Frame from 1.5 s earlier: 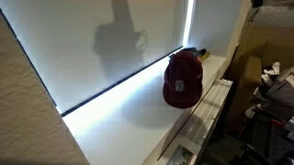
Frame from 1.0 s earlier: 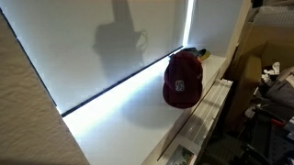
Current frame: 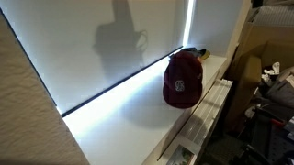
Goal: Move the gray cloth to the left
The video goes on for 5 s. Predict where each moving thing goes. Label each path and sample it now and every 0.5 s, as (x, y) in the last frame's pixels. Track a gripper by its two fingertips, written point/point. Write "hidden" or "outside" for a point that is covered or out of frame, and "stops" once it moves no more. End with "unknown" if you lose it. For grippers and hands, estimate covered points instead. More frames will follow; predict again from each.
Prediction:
gripper: (254, 1)/(257, 6) outside outside outside outside (203, 0)/(190, 0) (201, 14)/(189, 14) (197, 23)/(186, 23) (194, 34)/(185, 33) (199, 39)/(193, 38) (195, 34)/(190, 37)

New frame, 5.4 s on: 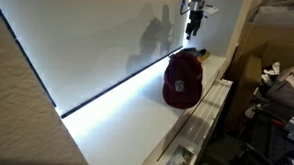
gripper: (194, 35)/(188, 39) (193, 51)/(185, 56) (191, 49)/(182, 55) (187, 48)/(178, 53) (181, 53)/(173, 59) (179, 54)/(172, 59) (184, 44)/(175, 48) (190, 40)/(179, 44) (202, 40)/(191, 42) (202, 46)/(191, 48) (200, 47)/(189, 49)

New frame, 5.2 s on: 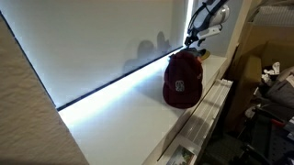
gray cloth with orange band: (185, 56) (185, 56) (185, 56) (185, 56) (185, 56) (185, 56) (185, 56) (184, 56) (183, 56) (181, 47) (182, 36)
gripper: (198, 45)/(188, 49) (197, 45)/(188, 49) (203, 52)/(193, 56) (202, 53)/(192, 55) (198, 55)/(188, 57) (202, 55)/(192, 58) (202, 56)/(193, 59) (199, 58)/(196, 59) (191, 55)/(190, 56) (184, 26)/(183, 26) (188, 1)/(187, 2)

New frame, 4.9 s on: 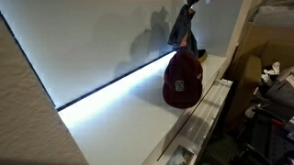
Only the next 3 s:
gray cloth with orange band: (183, 38) (178, 33) (176, 25) (165, 20) (109, 30) (69, 53) (80, 105)
gripper: (188, 6)/(187, 7) outside outside outside outside outside outside

